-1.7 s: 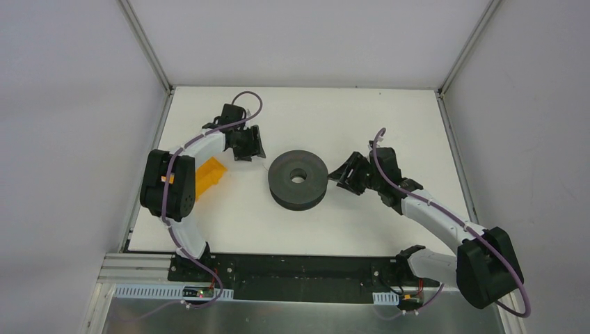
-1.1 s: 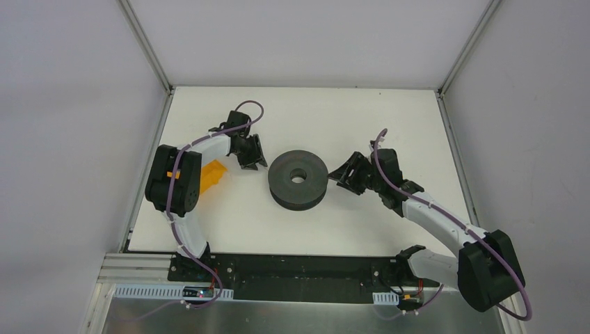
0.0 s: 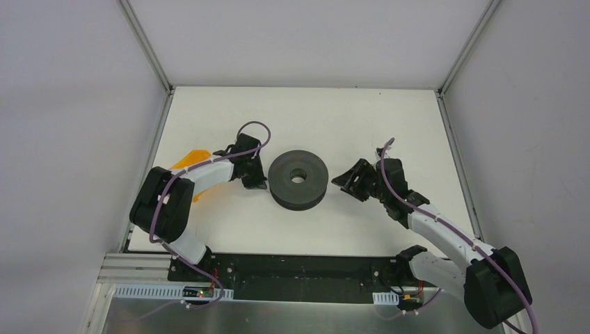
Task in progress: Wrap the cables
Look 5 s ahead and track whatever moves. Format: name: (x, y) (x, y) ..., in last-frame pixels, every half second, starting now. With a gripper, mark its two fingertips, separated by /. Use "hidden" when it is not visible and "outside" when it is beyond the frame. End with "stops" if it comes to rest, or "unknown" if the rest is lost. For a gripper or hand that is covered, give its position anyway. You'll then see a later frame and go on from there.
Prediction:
dark grey cable spool: (298, 180) (299, 180) (301, 179) (302, 179) (302, 179) (302, 179) (302, 179) (302, 179) (308, 178) (314, 176) (314, 176)
robot's left gripper: (267, 186)/(267, 186) (270, 189)/(270, 188) (276, 191)/(276, 191) (279, 196)/(281, 195) (278, 202)/(282, 201) (256, 190)/(263, 185) (208, 169)/(218, 161) (195, 181)/(206, 173) (180, 171)/(192, 162) stops
robot's right gripper: (333, 180)/(341, 186) (332, 181)/(340, 187) (332, 181)/(339, 187) (332, 181)/(339, 188) (331, 183)/(340, 189) (301, 190)/(313, 187) (257, 190)/(266, 179) (251, 186)/(257, 177) (265, 188)/(270, 180) (273, 187)/(279, 179) (272, 180)/(276, 173)

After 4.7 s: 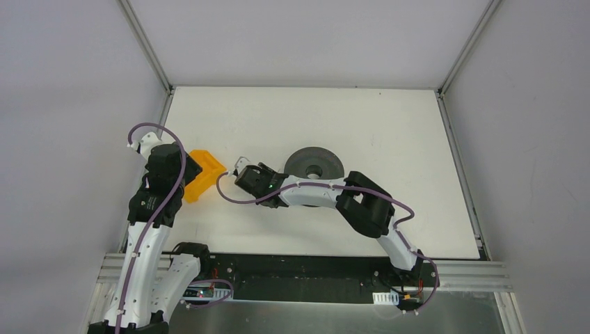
robot's left gripper: (181, 170)/(192, 161) (181, 169)/(193, 160) (181, 168)/(192, 160) (192, 167)/(203, 160) (223, 155)/(233, 152) (271, 156)/(277, 156) (297, 166)/(302, 167) (294, 172)/(299, 172) stops
robot's right gripper: (274, 183)/(278, 176) (273, 177)/(277, 170) (279, 175)/(279, 174) (283, 189)/(283, 189) (289, 197)/(289, 197) (299, 200)/(299, 200) (312, 198)/(312, 198) (322, 197)/(322, 197) (332, 195)/(332, 195) (340, 192)/(340, 192) (342, 191)/(342, 191)

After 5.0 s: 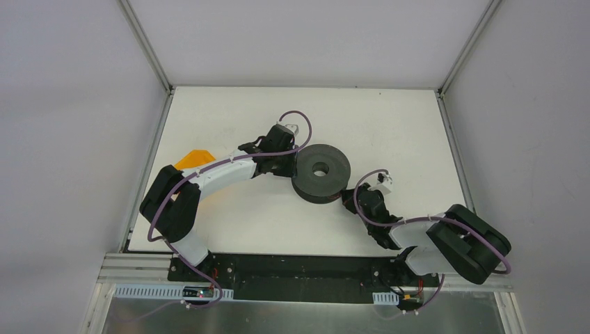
robot's right gripper: (342, 191)/(342, 191) (342, 187)/(342, 187) (341, 184)/(341, 184) (343, 180)/(343, 180) (336, 175)/(336, 175) (337, 175)/(337, 175) (338, 176)/(338, 176) (339, 177)/(340, 178) (340, 177)/(341, 179) (343, 178)/(344, 179) (354, 174)/(356, 177)

